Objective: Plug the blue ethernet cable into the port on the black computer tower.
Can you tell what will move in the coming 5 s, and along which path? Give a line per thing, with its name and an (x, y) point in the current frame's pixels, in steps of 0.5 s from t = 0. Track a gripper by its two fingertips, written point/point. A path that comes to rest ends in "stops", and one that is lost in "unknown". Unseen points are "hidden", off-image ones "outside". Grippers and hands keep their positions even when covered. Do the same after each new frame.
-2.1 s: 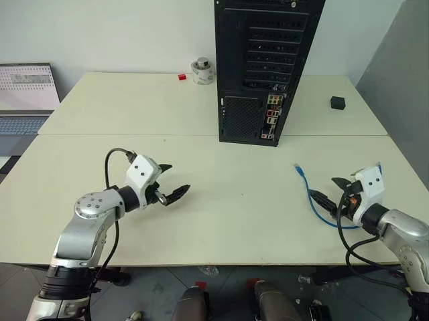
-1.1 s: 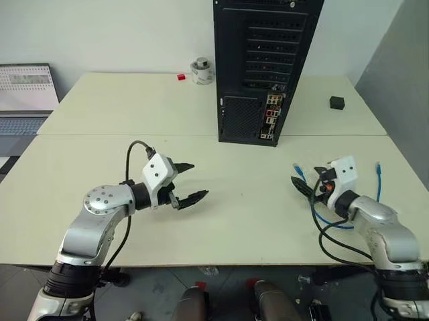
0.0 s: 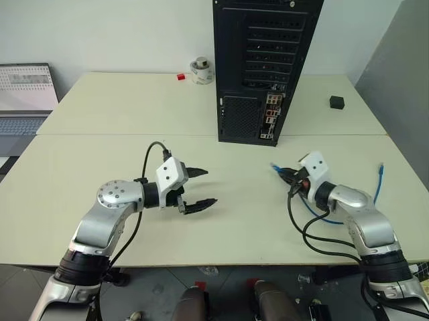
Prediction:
blue ethernet cable: (334, 201) (309, 208) (302, 209) (300, 209) (299, 209) (298, 205) (297, 201) (296, 200) (295, 201) (297, 194) (303, 177)
left gripper: (208, 173)/(218, 200) (224, 181)/(227, 207) (231, 192)/(232, 210) (229, 198)/(231, 206) (229, 197)/(230, 205) (230, 188)/(228, 197) (231, 179)/(227, 188) (231, 174)/(226, 184) (231, 174)/(226, 184) (225, 166)/(225, 178) (212, 147)/(222, 165)
right gripper: (281, 168)/(278, 173) (246, 191)/(243, 198) (236, 197)/(235, 205) (235, 196)/(234, 205) (238, 189)/(237, 211) (236, 185)/(232, 203) (234, 180)/(227, 195) (232, 178)/(225, 188) (230, 179)/(227, 184) (239, 164)/(235, 168) (260, 126)/(257, 131)

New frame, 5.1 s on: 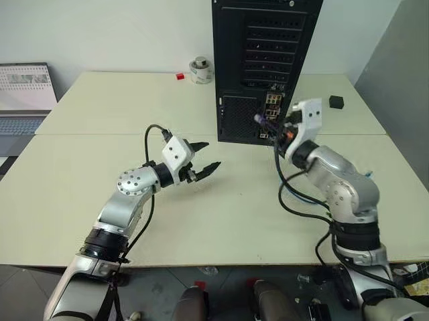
left gripper: (209, 144)/(221, 162) (210, 135)/(224, 150) (209, 124)/(225, 136) (216, 126)/(230, 140) (218, 127)/(232, 142) (217, 127)/(231, 143) stops
right gripper: (265, 119)/(261, 123) (269, 115)/(265, 119) (273, 114)/(269, 118) (273, 116)/(269, 119) (271, 115)/(267, 118) stops

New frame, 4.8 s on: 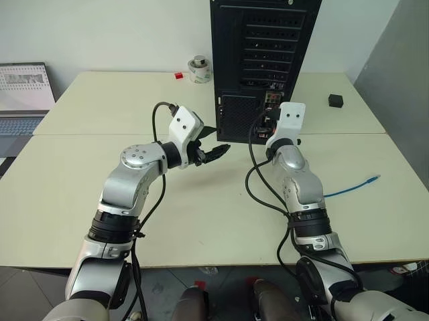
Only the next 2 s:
blue ethernet cable: (308, 171) (306, 171) (299, 168) (294, 167) (298, 168)
right gripper: (271, 113)/(267, 116) (269, 113)/(265, 116) (262, 111)/(258, 114) (257, 110)/(253, 114) (262, 113)/(258, 116)

